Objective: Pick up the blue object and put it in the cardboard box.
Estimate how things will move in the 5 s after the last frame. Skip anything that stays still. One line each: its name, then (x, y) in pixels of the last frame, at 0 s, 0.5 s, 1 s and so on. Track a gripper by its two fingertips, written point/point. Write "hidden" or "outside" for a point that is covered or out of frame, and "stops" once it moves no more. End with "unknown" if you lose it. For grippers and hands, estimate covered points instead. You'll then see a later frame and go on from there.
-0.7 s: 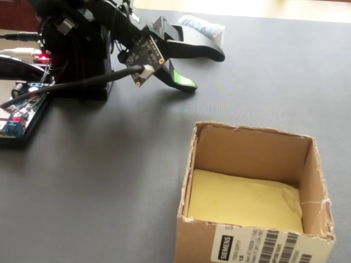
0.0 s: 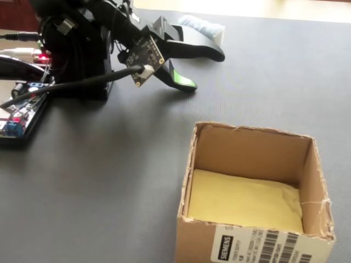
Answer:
light blue yarn-wrapped block: (201, 34) (201, 34) (201, 34) (201, 34) (201, 34) (201, 34) (201, 34) (201, 34) (201, 34) (206, 31) (214, 27)
black robot gripper: (196, 88)/(223, 59) (196, 88)/(223, 59) (196, 88)/(223, 59) (196, 88)/(223, 59) (196, 88)/(223, 59) (196, 88)/(222, 58) (194, 83)/(219, 49) (184, 68)/(204, 32) (175, 60)/(192, 23) (178, 51)/(195, 16) (192, 40)/(212, 10)

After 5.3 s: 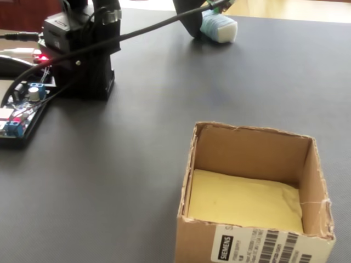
light blue yarn-wrapped block: (216, 26) (233, 27) (228, 31) (226, 42) (234, 60) (246, 96) (256, 175) (271, 222) stops
black robot gripper: (198, 37)/(218, 11) (222, 35)/(237, 15) (216, 36)/(234, 15) (213, 46)/(235, 25) (220, 63)/(249, 44) (236, 82)/(266, 61) (262, 121)/(283, 91) (262, 101)/(282, 66) (266, 50)/(287, 9) (224, 77)/(248, 43) (201, 94)/(228, 66)

